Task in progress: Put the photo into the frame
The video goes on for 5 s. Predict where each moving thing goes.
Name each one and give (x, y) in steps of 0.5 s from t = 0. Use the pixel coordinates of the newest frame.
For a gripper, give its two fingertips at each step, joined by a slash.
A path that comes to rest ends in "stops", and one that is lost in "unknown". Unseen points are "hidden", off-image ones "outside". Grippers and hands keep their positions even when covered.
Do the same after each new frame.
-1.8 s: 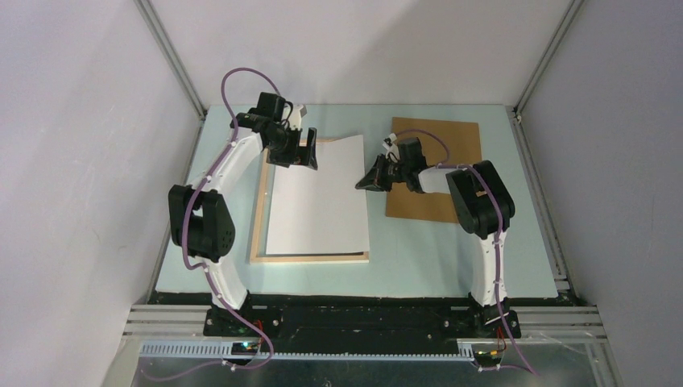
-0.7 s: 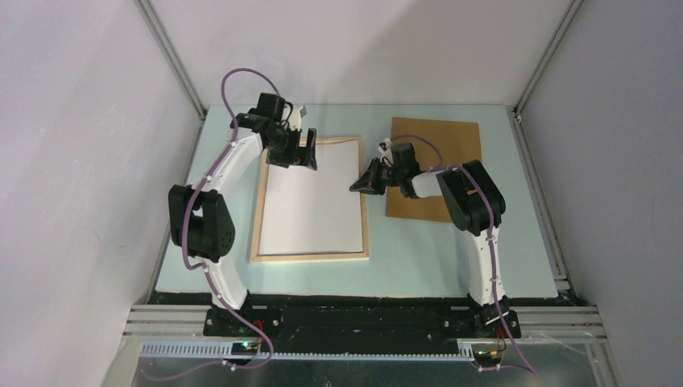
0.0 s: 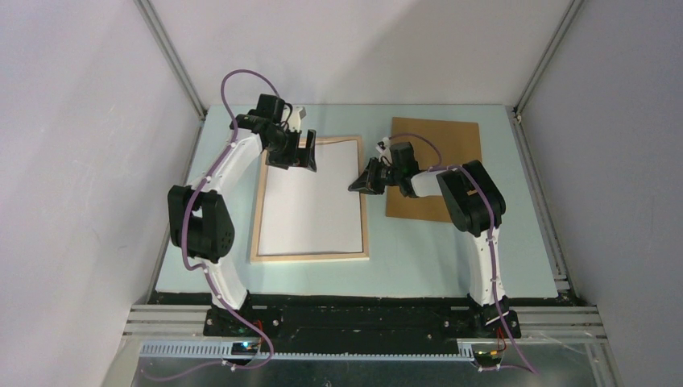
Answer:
robot's left gripper: (288, 167)/(315, 169) (288, 166)/(314, 168) (288, 166)/(314, 168) (287, 166)/(313, 168) (284, 164)/(311, 167) (278, 156)/(306, 161) (278, 162)/(305, 169) (288, 156)/(314, 161) (321, 137)/(344, 137) (374, 149)/(397, 148) (380, 169)/(402, 163)
robot's right gripper: (349, 189)/(350, 189) (349, 187)/(351, 189) (347, 184)/(354, 188) (355, 178)/(368, 182) (379, 152)/(404, 150) (425, 138)/(456, 133) (476, 163)/(509, 164) (490, 176)/(523, 180) (472, 184)/(501, 188) (473, 181)/(500, 188) (471, 171)/(494, 179)

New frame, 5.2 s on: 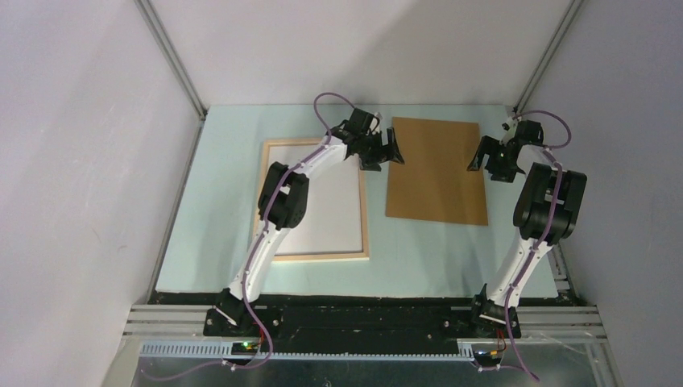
brown backing board: (435, 170) (435, 171) (435, 172) (434, 172) (433, 172) (430, 172) (425, 171) (418, 173) (409, 177) (403, 178) (395, 180)
robot's left gripper: (382, 169)/(404, 163) (388, 172)/(409, 164) (389, 174)/(410, 165) (385, 189)/(408, 181) (390, 198)/(412, 193) (392, 200)/(413, 195) (394, 203)/(415, 198) (395, 204)/(416, 199) (393, 199)/(412, 195) (384, 174)/(403, 170) (382, 154)/(402, 143)
robot's right gripper: (469, 169)/(490, 177) (464, 163)/(483, 173) (466, 163)/(481, 174) (467, 158)/(482, 166) (462, 146)/(474, 149) (457, 143)/(469, 146) (450, 142)/(460, 143) (436, 141)/(444, 141) (419, 149)/(425, 151) (410, 154)/(416, 156) (399, 162)/(406, 161)

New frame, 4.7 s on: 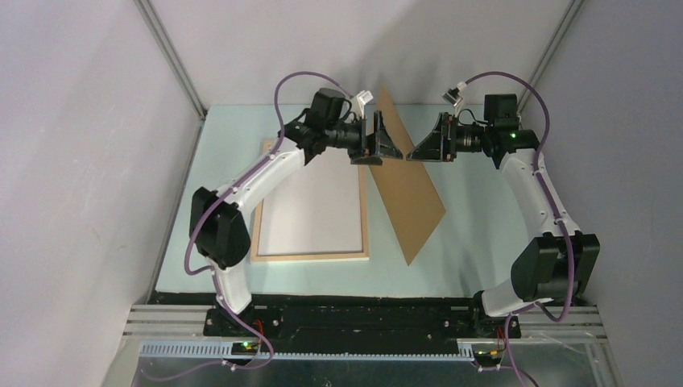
brown backing board: (400, 179) (393, 181) (386, 183) (373, 188) (368, 189) (363, 190) (361, 193) (349, 184) (346, 189) stops
robot's left gripper: (383, 162)/(402, 156) (381, 153)/(401, 141) (372, 151)/(392, 138) (356, 163)/(373, 152) (340, 169)/(347, 165) (338, 167)/(338, 167) (335, 170)/(335, 170) (320, 164)/(320, 164) (315, 169)/(315, 169) stops
robot's right gripper: (406, 157)/(412, 158) (396, 165)/(402, 164) (389, 172)/(395, 169) (393, 172)/(399, 170) (408, 169)/(416, 169) (411, 177)/(418, 178) (415, 185)/(423, 188) (415, 180)/(426, 183) (403, 167)/(416, 167) (394, 161)/(408, 159) (389, 170)/(403, 165)

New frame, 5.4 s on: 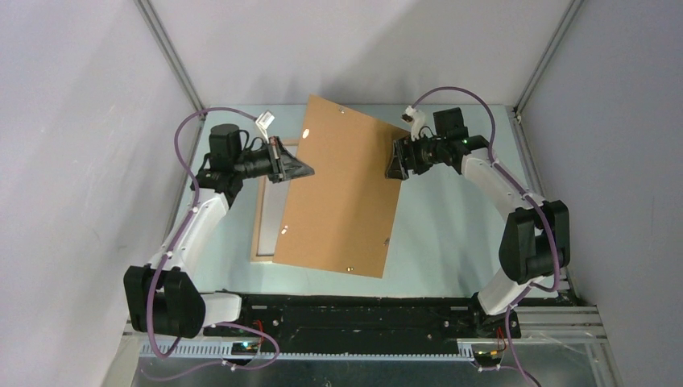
brown backing board: (343, 191) (341, 191) (338, 191) (332, 188) (318, 183) (305, 182) (299, 182) (299, 182) (300, 182) (303, 180) (307, 179)
robot's left gripper: (314, 170)/(314, 170) (311, 171)/(311, 171) (308, 169)/(308, 169) (302, 168)/(302, 168) (282, 162)/(282, 162) (267, 165)/(267, 165) (266, 164)/(266, 164) (266, 161)/(266, 161) (267, 160)/(267, 160) (273, 159)/(273, 159) (278, 157)/(278, 157)
robot's right gripper: (386, 176)/(401, 168) (385, 179)/(401, 172) (381, 189)/(396, 182) (383, 187)/(398, 178) (395, 179)/(411, 172) (392, 179)/(407, 172) (382, 181)/(398, 177) (366, 181)/(380, 178) (367, 180)/(380, 177) (372, 177)/(385, 175) (374, 179)/(387, 178)

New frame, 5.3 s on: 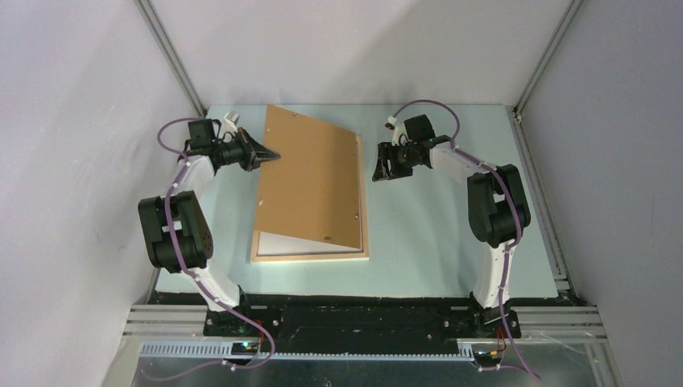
robot's left gripper: (280, 156)/(280, 156) (282, 156)/(282, 156) (282, 157)/(282, 157) (283, 159)/(283, 159) (282, 161)/(282, 161) (281, 163)/(281, 163) (283, 163)/(283, 163) (284, 163)/(284, 163) (285, 162)/(285, 162) (285, 164)/(285, 164) (284, 170)/(284, 169)

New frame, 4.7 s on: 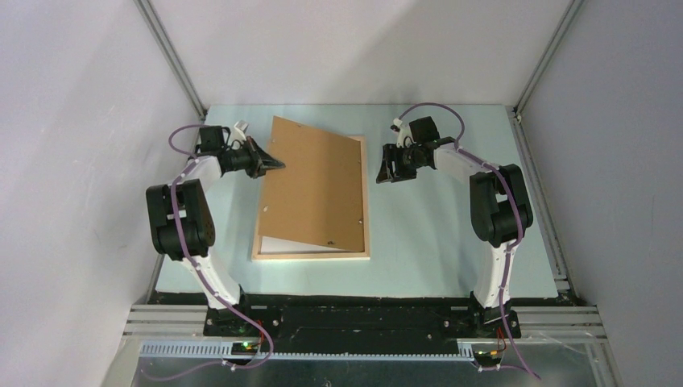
wooden picture frame: (313, 198) (314, 198) (313, 198) (313, 198) (313, 198) (313, 198) (313, 198) (313, 198) (320, 199) (342, 205) (364, 211)
brown backing board: (314, 186) (314, 189) (313, 193) (313, 196) (313, 198) (313, 198) (313, 198) (313, 198) (320, 199) (342, 205) (364, 211)
robot's left gripper: (285, 166)/(285, 166) (281, 177)/(284, 174) (273, 190)/(284, 180) (272, 191)/(288, 176) (265, 192)/(284, 179) (252, 188)/(275, 176) (253, 188)/(273, 179) (261, 191)/(274, 185) (271, 194)/(282, 190) (297, 201)/(308, 199) (311, 207)/(322, 206)
robot's right gripper: (378, 181)/(391, 180) (378, 181)/(391, 180) (378, 181)/(391, 180) (378, 181)/(391, 180) (378, 181)/(391, 180) (378, 181)/(392, 180) (372, 183)/(390, 182) (364, 191)/(381, 190) (359, 191)/(375, 190) (387, 201)/(402, 201) (402, 199)/(420, 198)

